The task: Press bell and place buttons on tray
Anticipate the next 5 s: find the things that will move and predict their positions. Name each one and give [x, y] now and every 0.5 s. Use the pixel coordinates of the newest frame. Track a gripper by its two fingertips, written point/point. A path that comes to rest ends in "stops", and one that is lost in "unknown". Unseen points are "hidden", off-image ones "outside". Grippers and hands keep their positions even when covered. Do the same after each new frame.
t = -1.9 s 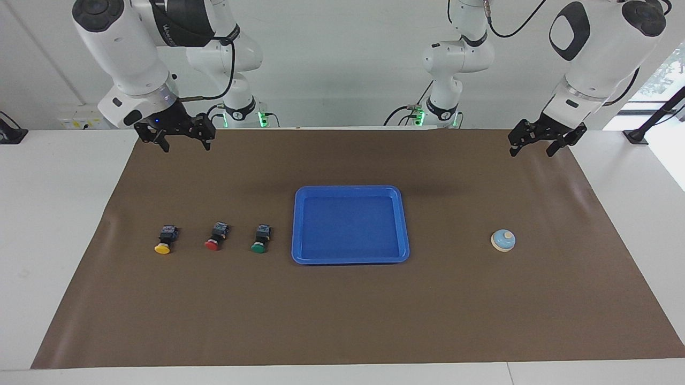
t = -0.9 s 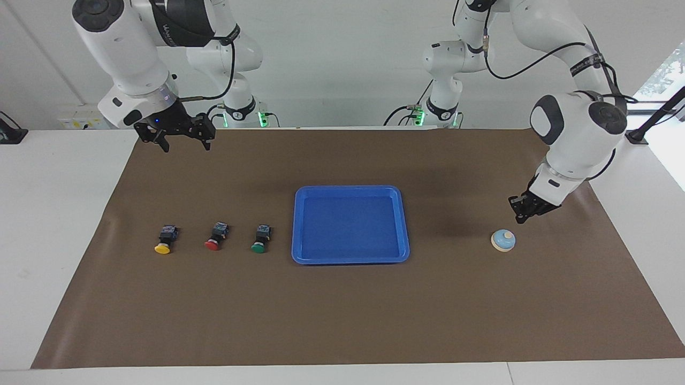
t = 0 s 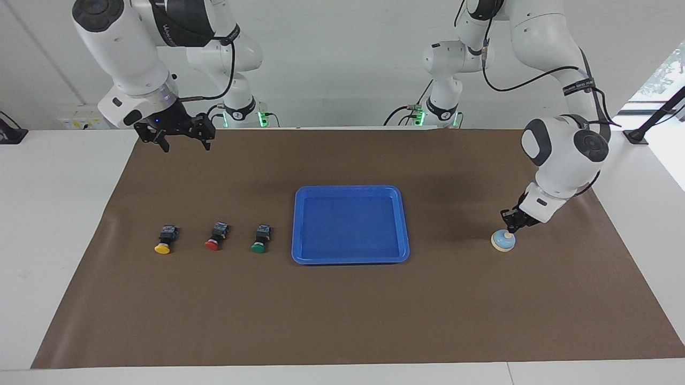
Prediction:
robot's left gripper: [515, 230]/[515, 230] [511, 234]/[511, 234] [521, 215]/[527, 215] [524, 156]/[558, 155] [518, 151]/[553, 150] stops
robot's right gripper: [168, 148]/[206, 147] [168, 148]/[206, 147] [168, 148]/[206, 147] [168, 148]/[206, 147] [168, 148]/[206, 147] [169, 147]/[207, 145] [188, 159]/[225, 158] [231, 201]/[263, 203] [242, 225]/[271, 228] [247, 231]/[275, 234] [257, 233]/[269, 234]

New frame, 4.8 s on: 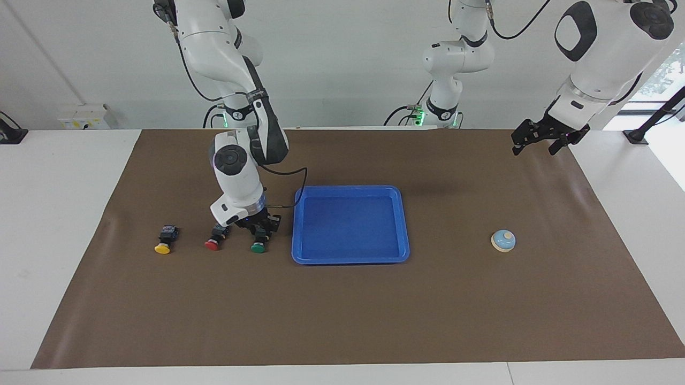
green push button: [261, 238] [261, 237] [278, 229] [304, 223] [312, 221] stops
robot's right gripper: [255, 233]/[269, 235] [257, 232]/[270, 234] [284, 217]/[298, 217] [306, 215]/[319, 215] [306, 216]/[318, 216] [304, 211]/[325, 213] [274, 203]/[304, 208] [209, 214]/[241, 218] [201, 231]/[231, 236] [208, 237]/[232, 241] [215, 240]/[227, 241]

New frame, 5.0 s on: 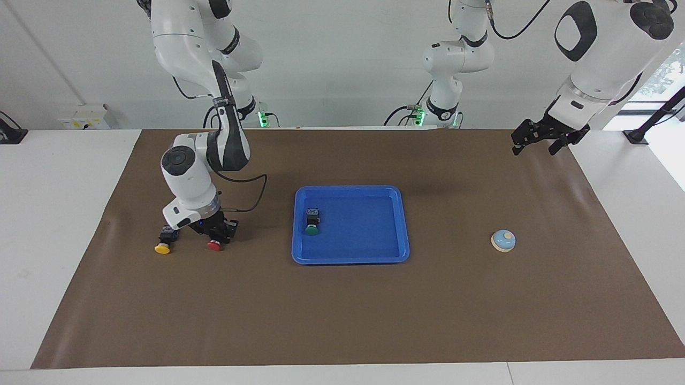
red push button: [217, 236] [238, 229] [301, 214] [348, 213] [346, 220] stops
robot's right gripper: [215, 240]/[227, 241] [228, 233]/[242, 234] [298, 214]/[312, 215] [343, 217]/[355, 218] [342, 224]/[354, 225] [337, 223]/[356, 225] [299, 211]/[330, 217] [204, 216]/[238, 219] [146, 233]/[179, 232] [145, 240]/[177, 239] [151, 244]/[179, 242]

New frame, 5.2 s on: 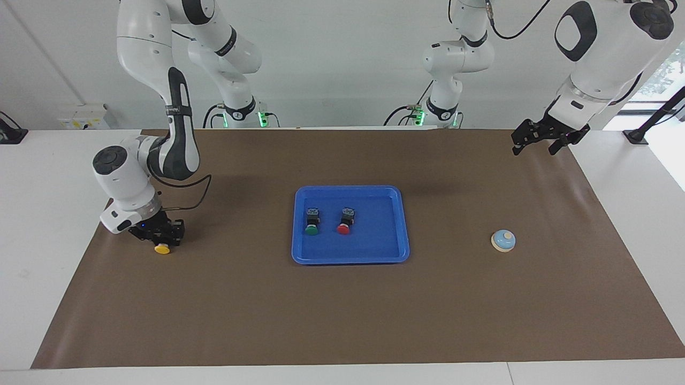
yellow push button: [166, 240] [174, 239] [219, 236] [286, 218] [355, 204] [367, 209] [373, 212] stops
robot's right gripper: [157, 244]/[177, 243] [166, 244]/[180, 243] [219, 239]/[232, 239] [309, 212]/[323, 212] [356, 207]/[369, 208] [362, 211]/[375, 212] [368, 216]/[380, 217] [362, 213]/[384, 215] [328, 208]/[358, 216] [244, 206]/[278, 209] [177, 191]/[214, 187]

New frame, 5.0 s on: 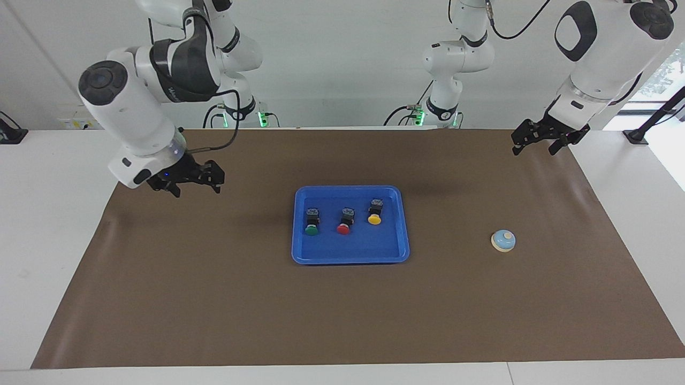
robot's left gripper: [519, 151]/[554, 149] [519, 151]/[554, 149] [518, 151]/[553, 150] [526, 165]/[542, 165] [526, 211]/[526, 211] [521, 235]/[521, 235] [518, 239]/[518, 239] [518, 240]/[518, 240] [535, 219]/[545, 218] [534, 158]/[569, 156] [527, 143]/[562, 142]
robot's right gripper: [179, 193]/[216, 189] [148, 135]/[188, 134] stops

